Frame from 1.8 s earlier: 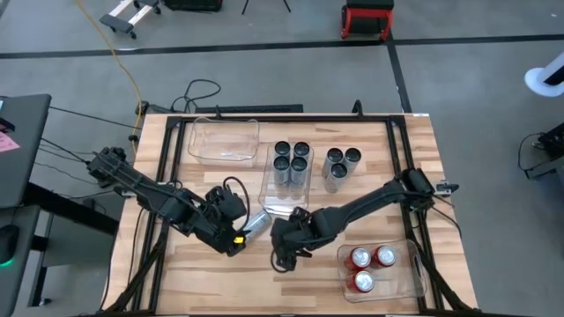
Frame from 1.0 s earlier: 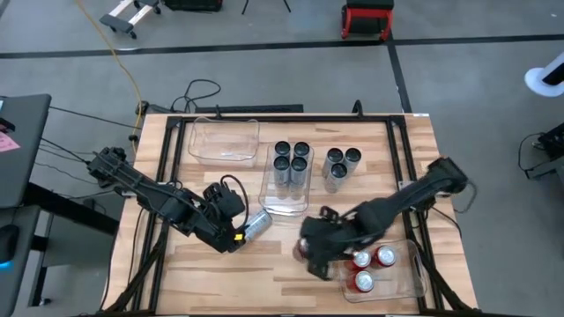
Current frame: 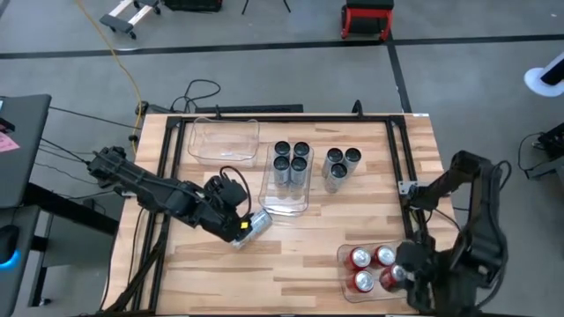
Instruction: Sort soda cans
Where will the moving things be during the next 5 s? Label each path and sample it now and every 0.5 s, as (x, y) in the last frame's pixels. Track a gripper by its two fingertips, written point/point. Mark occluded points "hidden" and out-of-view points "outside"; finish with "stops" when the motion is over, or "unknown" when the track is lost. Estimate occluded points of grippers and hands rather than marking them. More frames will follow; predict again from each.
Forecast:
red soda can: (393, 277) (380, 282) (397, 286) (386, 284) stops
robot's left gripper: (241, 193)/(254, 213) (242, 189)/(255, 208) (242, 190)/(255, 209) (246, 189)/(260, 208) (247, 188)/(259, 208) (245, 187)/(257, 208) (244, 198)/(253, 219) (247, 217)/(256, 234) (245, 219)/(254, 235) (250, 229)/(255, 240) (271, 230)/(271, 246)
robot's right gripper: (395, 285)/(398, 266) (380, 292)/(387, 275) (401, 295)/(406, 277) (385, 292)/(392, 276) (375, 292)/(382, 277) (376, 295)/(390, 274) (367, 287)/(377, 268) (343, 271)/(352, 251) (323, 250)/(335, 232) (311, 243)/(324, 226) (294, 250)/(302, 236)

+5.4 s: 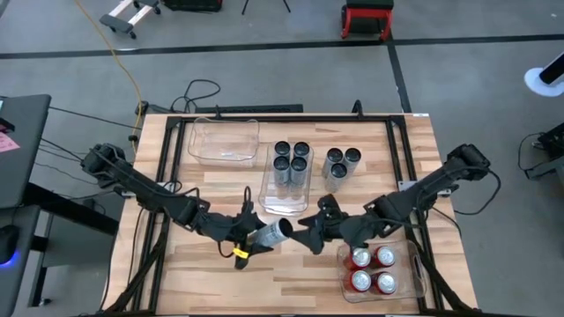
slim silver can with black top: (270, 234) (270, 233) (270, 232) (276, 238) (287, 238) (299, 237) hidden hidden (295, 251) stops
robot's left gripper: (274, 232)/(273, 249) (275, 232)/(274, 249) (275, 231)/(274, 247) (279, 235)/(277, 252) (285, 233)/(283, 250) (270, 246)/(269, 265) (267, 238)/(268, 257) (267, 236)/(268, 256) (274, 227)/(273, 248) (290, 230)/(288, 255) (301, 241)/(297, 266)
robot's right gripper: (288, 236)/(298, 223) (276, 245)/(284, 228) (277, 235)/(280, 227) (271, 237)/(276, 215) (273, 238)/(275, 223) (289, 241)/(293, 225) (282, 256)/(287, 240) (279, 259)/(287, 237) (291, 270)/(295, 244) (329, 263)/(328, 236) (327, 262)/(329, 237)

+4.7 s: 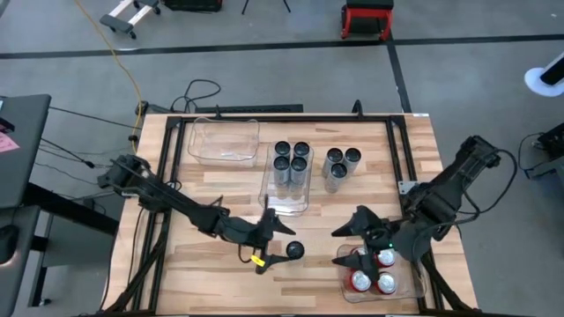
slim silver can with black top: (295, 251) (295, 251) (290, 245) (271, 216) (247, 150) (241, 129) (244, 131) stops
robot's left gripper: (296, 235)/(293, 260) (306, 243)/(302, 268) (302, 243)/(301, 259) (283, 209)/(285, 226) (245, 126)/(257, 138) (241, 111)/(252, 118) (243, 116)/(253, 122) (247, 118)/(258, 127) (244, 114)/(258, 125) (226, 97)/(242, 109) (226, 105)/(239, 119)
robot's right gripper: (332, 261)/(332, 235) (327, 263)/(329, 238) (328, 261)/(332, 236) (332, 265)/(335, 240) (322, 239)/(329, 215) (329, 180)/(340, 164) (331, 144)/(346, 134) (327, 145)/(342, 134) (331, 147)/(349, 135) (348, 161)/(366, 148) (348, 167)/(359, 147)

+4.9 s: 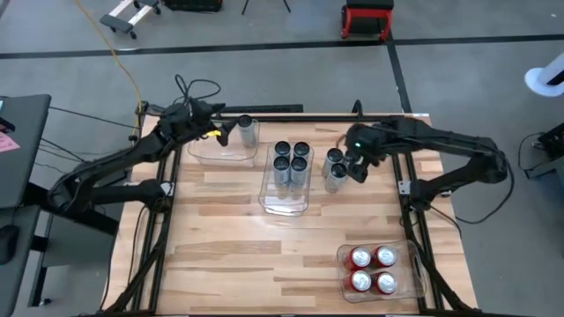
slim silver can with black top: (350, 163) (350, 163) (351, 163) (350, 162) (353, 162) (364, 182) (350, 214) hidden hidden hidden hidden
robot's left gripper: (227, 104)/(239, 119) (220, 109)/(232, 124) (220, 115)/(232, 129) (220, 114)/(232, 129) (220, 114)/(232, 129) (223, 112)/(235, 127) (230, 111)/(239, 129) (230, 129)/(239, 148) (228, 159)/(234, 174) (244, 179)/(250, 195) (257, 192)/(261, 208)
robot's right gripper: (349, 167)/(361, 147) (350, 158)/(361, 139) (344, 162)/(355, 144) (348, 166)/(361, 151) (350, 163)/(359, 154) (370, 178)/(381, 168) (360, 216)/(370, 205) (325, 233)/(328, 218) (300, 233)/(296, 218) (304, 240)/(297, 225) (307, 249)/(299, 233)

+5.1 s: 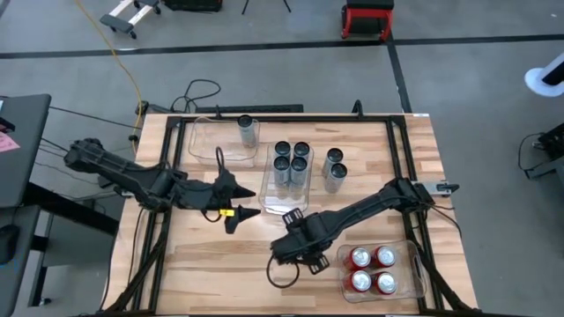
slim silver can with black top: hidden hidden (295, 247) (295, 247) (295, 247) (295, 247) (296, 245) (297, 244) (283, 221) (254, 161) (242, 139)
robot's left gripper: (256, 195)/(261, 211) (256, 201)/(259, 218) (269, 217)/(268, 238) (291, 231)/(287, 256) (300, 234)/(294, 259) (300, 234)/(296, 256) (302, 233)/(297, 255) (302, 237)/(297, 254) (293, 216)/(290, 234) (255, 146)/(259, 162) (238, 118)/(246, 131)
robot's right gripper: (305, 251)/(297, 234) (306, 255)/(297, 229) (307, 250)/(308, 221) (319, 226)/(330, 197) (319, 236)/(331, 208) (319, 236)/(331, 209) (318, 235)/(331, 209) (316, 232)/(331, 207) (317, 231)/(331, 206) (315, 228)/(330, 203) (314, 227)/(331, 203)

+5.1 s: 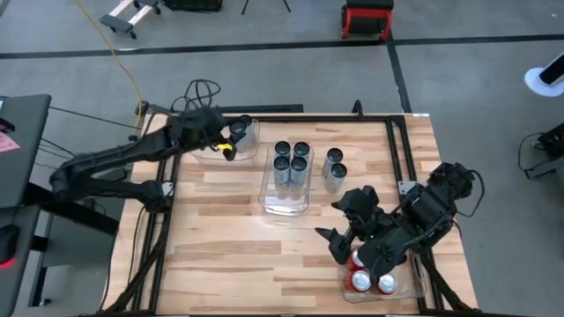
slim silver can with black top: (241, 137) (240, 146) (241, 149) stops
robot's left gripper: (238, 121)/(246, 133) (236, 132)/(245, 142) (239, 136)/(247, 146) (240, 135)/(248, 147) (238, 133)/(249, 146) (228, 128)/(239, 143) (217, 127)/(227, 140) (220, 146)/(228, 161) (220, 146)/(228, 161) (219, 149)/(227, 162) (219, 150)/(228, 163)
robot's right gripper: (315, 228)/(331, 204) (312, 223)/(329, 201) (308, 213)/(327, 193) (306, 208)/(325, 187) (305, 205)/(324, 183) (307, 187)/(328, 168) (305, 154)/(327, 142) (325, 161)/(345, 149) (325, 161)/(344, 150) (326, 164)/(339, 157) (331, 165)/(343, 157)

